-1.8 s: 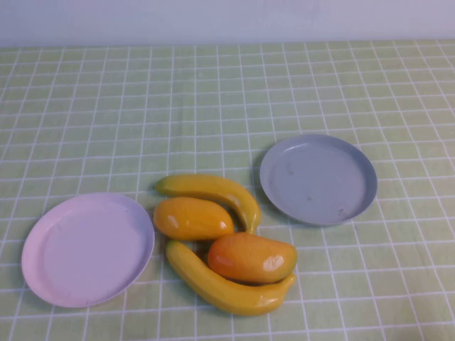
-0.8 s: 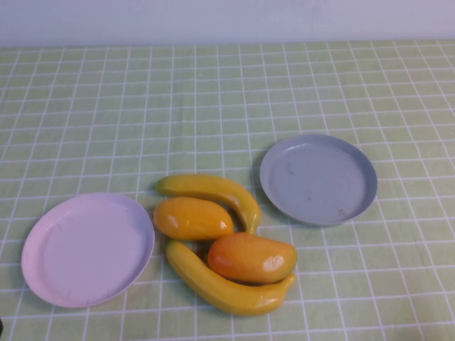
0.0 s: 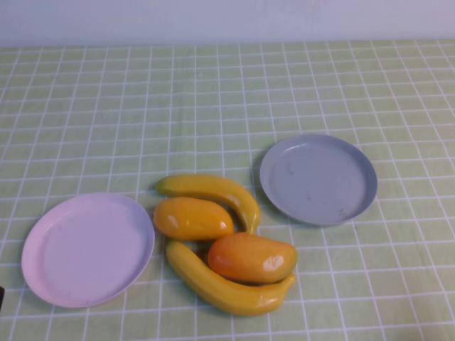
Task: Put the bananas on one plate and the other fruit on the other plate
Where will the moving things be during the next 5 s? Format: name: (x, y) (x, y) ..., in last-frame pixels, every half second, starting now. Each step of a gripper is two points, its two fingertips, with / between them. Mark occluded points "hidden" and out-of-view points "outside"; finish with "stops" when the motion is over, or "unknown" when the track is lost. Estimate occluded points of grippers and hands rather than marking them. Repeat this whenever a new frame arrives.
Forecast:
small yellow-orange mango: (193, 219) (193, 219) (193, 219) (193, 219) (193, 219) (193, 219) (193, 219) (191, 217) (182, 181) (128, 202) (74, 223)
robot's left gripper: outside (41, 267)/(41, 267) (98, 219)/(98, 219) (166, 209)/(166, 209) (204, 182)/(204, 225) (210, 190)/(205, 233) (209, 204)/(204, 242) (208, 206)/(203, 237) (191, 163)/(199, 196) (115, 181)/(137, 208) (68, 218)/(100, 236)

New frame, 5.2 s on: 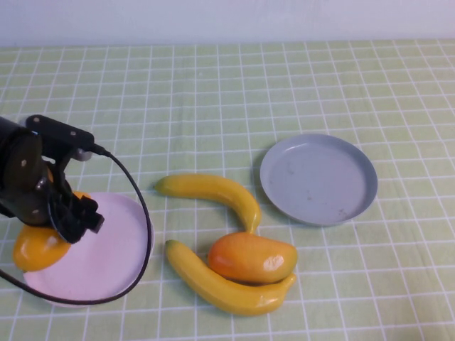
small yellow-orange mango: (52, 232) (62, 247) (64, 247) (65, 243) stops
large red-orange mango: (252, 258) (252, 258) (252, 258) (252, 258) (252, 258) (255, 250) (260, 237) (264, 224) (215, 231) (152, 244) (89, 257)
robot's left gripper: (44, 213)/(80, 227) (48, 228)/(87, 243) (51, 182)/(95, 203) (202, 218)/(209, 259) (237, 223)/(235, 264) (247, 226)/(245, 266) (251, 235)/(248, 271) (251, 225)/(249, 262) (160, 190)/(184, 220) (98, 243)/(123, 270) (70, 242)/(98, 265)

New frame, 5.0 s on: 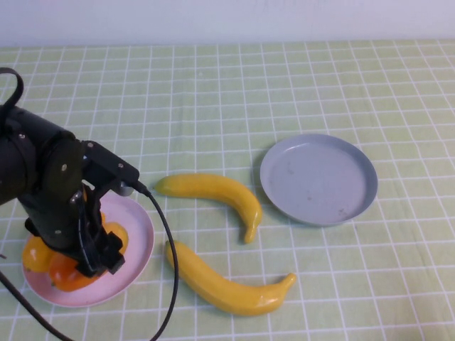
large red-orange mango: (89, 257) (103, 267) stops
robot's left gripper: (70, 242)/(98, 265) (52, 222)/(92, 242) (41, 192)/(41, 192) (1, 278)/(2, 278) outside outside outside stops

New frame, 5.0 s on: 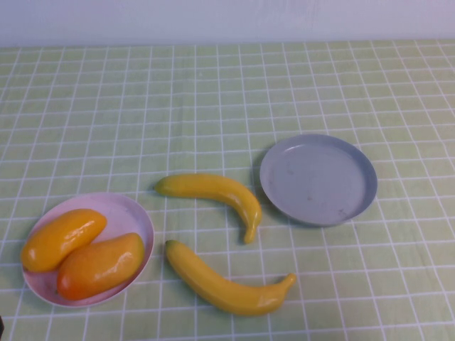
yellow banana: (225, 287) (225, 287) (226, 281) (238, 260) (296, 182) (331, 157) (339, 163) (337, 166) (335, 169) stops
yellow banana: (217, 195) (217, 195) (217, 195) (217, 195) (217, 195) (217, 195) (217, 195) (217, 195) (217, 195) (241, 184) (272, 171)
robot's right gripper: outside (350, 255)/(353, 252) (229, 296)/(243, 260) (223, 297)/(231, 272) (243, 190)/(262, 179) (323, 173)/(342, 168) (311, 180)/(339, 174) (280, 142)/(311, 125) (219, 200)/(232, 171) (219, 203)/(227, 187) (255, 155)/(274, 150)

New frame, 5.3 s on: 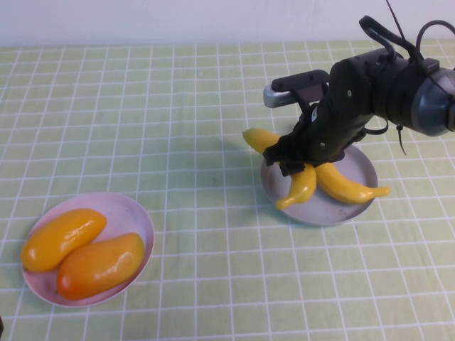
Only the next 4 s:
yellow banana: (290, 163) (294, 169) (298, 173) stops
robot's right gripper: (287, 169)/(306, 163) (294, 183)/(324, 174) (307, 140)/(325, 134) (426, 168)/(426, 168) outside outside outside outside outside

